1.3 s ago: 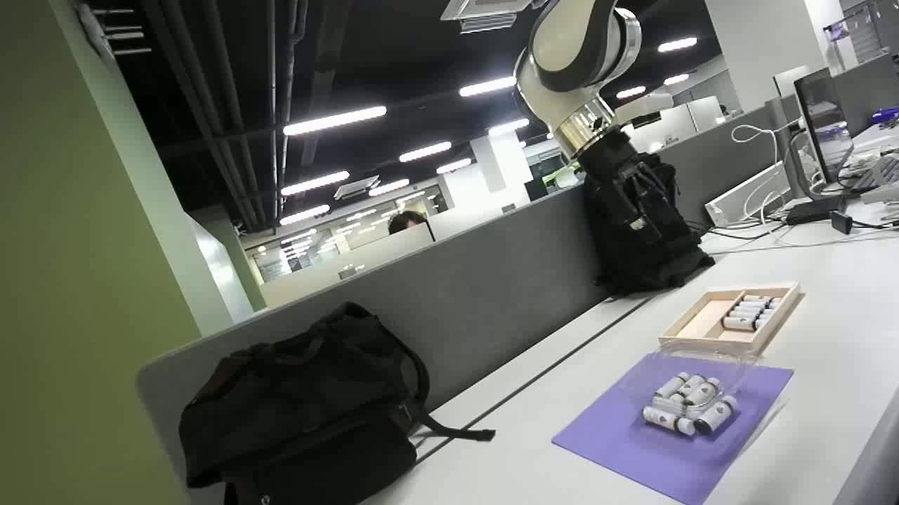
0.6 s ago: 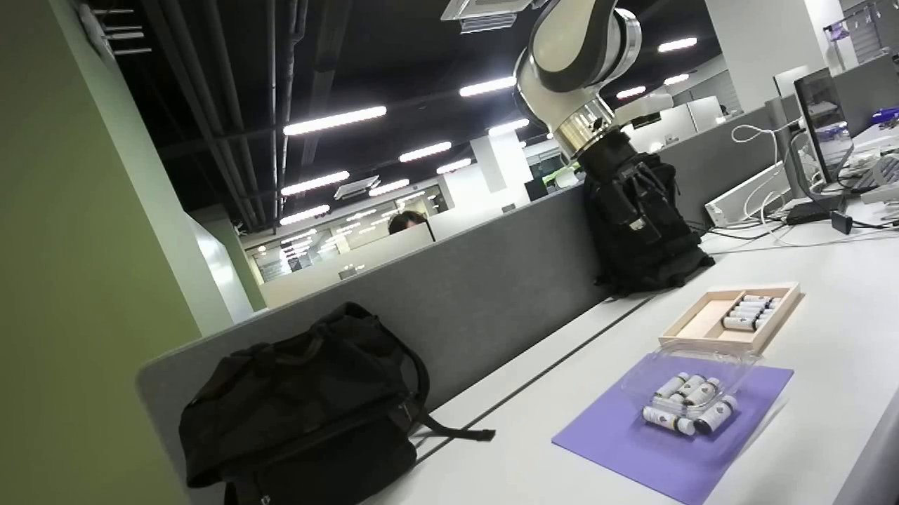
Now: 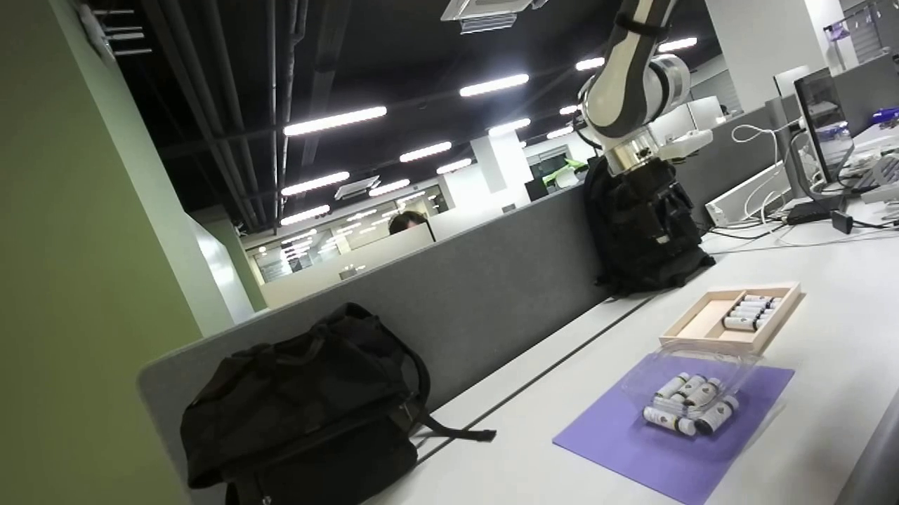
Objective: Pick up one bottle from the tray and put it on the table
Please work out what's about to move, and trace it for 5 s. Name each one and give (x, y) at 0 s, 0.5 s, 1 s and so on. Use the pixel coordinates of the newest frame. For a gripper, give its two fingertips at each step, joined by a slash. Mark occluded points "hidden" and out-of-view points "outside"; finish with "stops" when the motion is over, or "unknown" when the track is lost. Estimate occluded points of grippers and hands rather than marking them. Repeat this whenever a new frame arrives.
gripper: (690, 235)/(673, 251) (718, 248)/(700, 266) (719, 252)/(700, 270) (749, 281)/(729, 301) (748, 302)/(728, 322) (748, 305)/(723, 325) (735, 310)/(708, 329) (732, 314)/(705, 332) (738, 316)/(709, 334) (739, 317)/(709, 334) (740, 328)/(703, 335)

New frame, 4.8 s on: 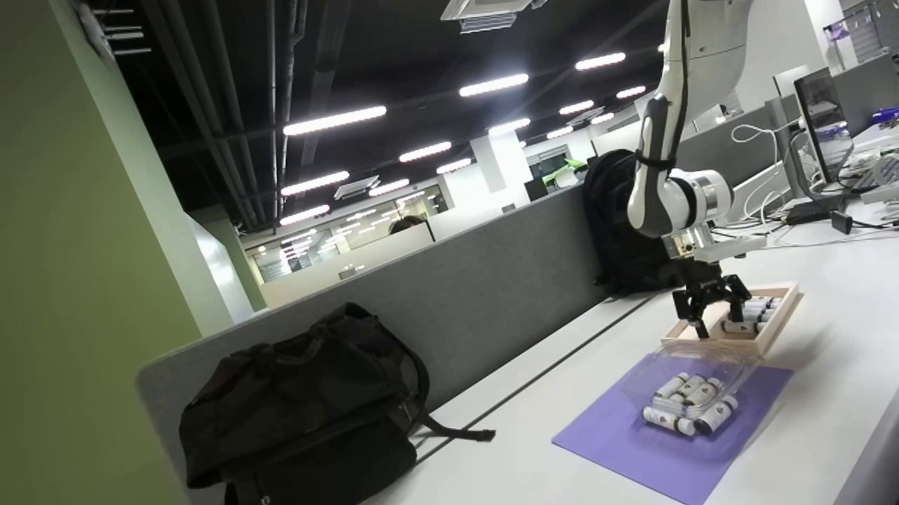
small white bottle: (742, 327) (746, 327) (746, 327) (746, 327) (746, 327) (744, 329) (733, 315) (721, 296) (707, 313) (693, 333) (678, 353)
gripper: (739, 324)/(706, 336) (741, 316)/(704, 319) (738, 301)/(706, 309) (738, 317)/(710, 328) (735, 319)/(718, 331) (744, 324)/(734, 334) (750, 328)/(745, 334) (726, 297)/(719, 301) (680, 306)/(671, 310) (679, 338)/(672, 343) (683, 350)/(675, 356)

